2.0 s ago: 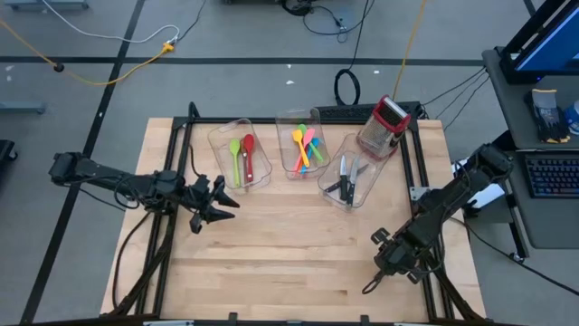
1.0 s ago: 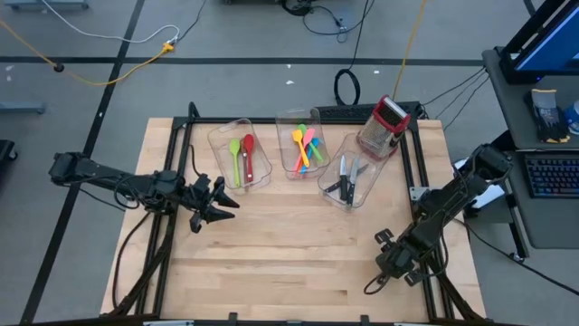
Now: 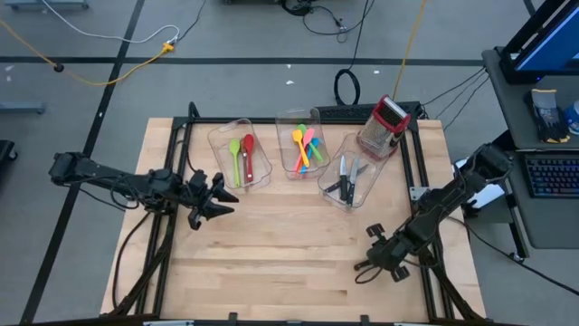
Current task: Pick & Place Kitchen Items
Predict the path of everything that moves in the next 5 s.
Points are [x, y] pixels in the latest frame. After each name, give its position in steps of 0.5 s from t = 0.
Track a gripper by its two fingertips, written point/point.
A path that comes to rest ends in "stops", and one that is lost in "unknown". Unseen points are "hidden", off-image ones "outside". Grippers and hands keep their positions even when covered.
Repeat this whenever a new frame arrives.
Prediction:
black knife: [379, 258] [364, 256] [349, 254] [337, 249] [326, 243] [327, 222] [338, 190] [342, 181] [342, 178] stops
robot's right gripper: [377, 250]/[375, 247] [358, 248]/[357, 246] [342, 255]/[341, 253] [331, 254]/[329, 251] [317, 250]/[315, 246] [319, 230]/[318, 227] [332, 196]/[331, 194] [345, 173]/[343, 171] [350, 171]/[349, 169] [348, 175]/[346, 173] [346, 180]/[344, 178]

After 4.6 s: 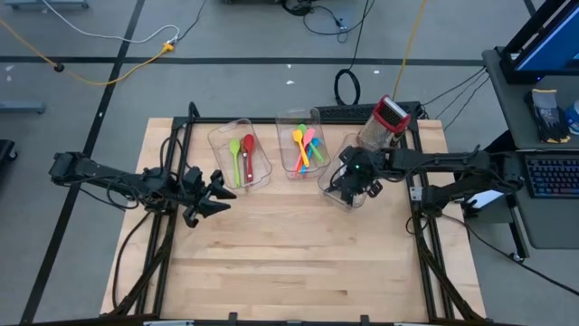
robot's left gripper: [236, 198]/[231, 207] [238, 196]/[234, 205] [238, 196]/[234, 204] [238, 196]/[233, 205] [238, 196]/[234, 205] [240, 200]/[236, 211] [233, 193]/[230, 203] [225, 193]/[222, 204] stops
robot's right gripper: [348, 175]/[346, 173] [345, 182]/[344, 179] [343, 182]/[342, 178] [341, 172]/[340, 168] [342, 179]/[342, 179] [351, 188]/[351, 188] [360, 190]/[360, 190] [360, 190]/[360, 189] [358, 198]/[358, 197] [367, 194]/[367, 194] [367, 200]/[367, 199]

